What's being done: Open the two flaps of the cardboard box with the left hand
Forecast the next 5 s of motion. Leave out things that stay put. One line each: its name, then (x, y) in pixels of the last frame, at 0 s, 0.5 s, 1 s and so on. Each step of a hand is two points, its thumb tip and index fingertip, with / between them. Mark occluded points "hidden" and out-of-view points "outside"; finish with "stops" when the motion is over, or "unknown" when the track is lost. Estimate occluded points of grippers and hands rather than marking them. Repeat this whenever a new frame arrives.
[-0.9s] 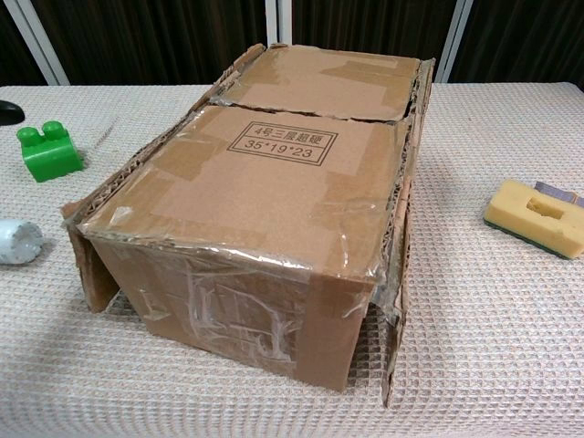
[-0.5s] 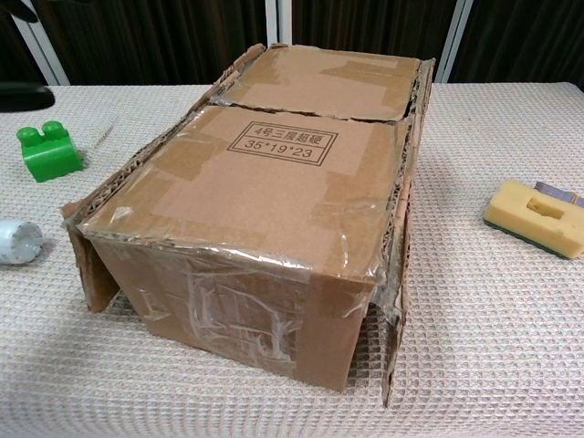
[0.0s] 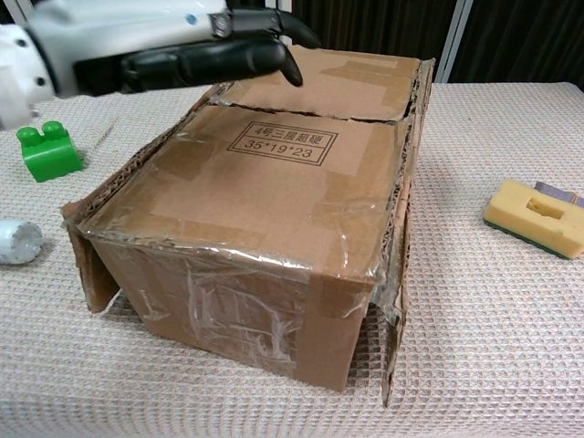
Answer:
printed cardboard box flap: (260, 183) (260, 183) (249, 147) (233, 114) (210, 114) (201, 128) (173, 351) (228, 333) stops
left robot hand: (282, 56)/(318, 46) (321, 92)/(333, 70) outside outside outside outside (37, 21)/(46, 0) outside (245, 118)/(315, 0) (254, 126)/(333, 11) (273, 108)/(349, 7)

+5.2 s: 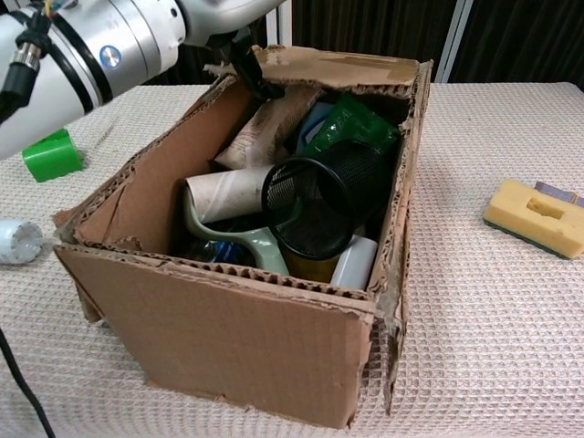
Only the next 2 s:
plain cardboard box flap: (322, 68) (339, 14) (343, 15) hidden hidden

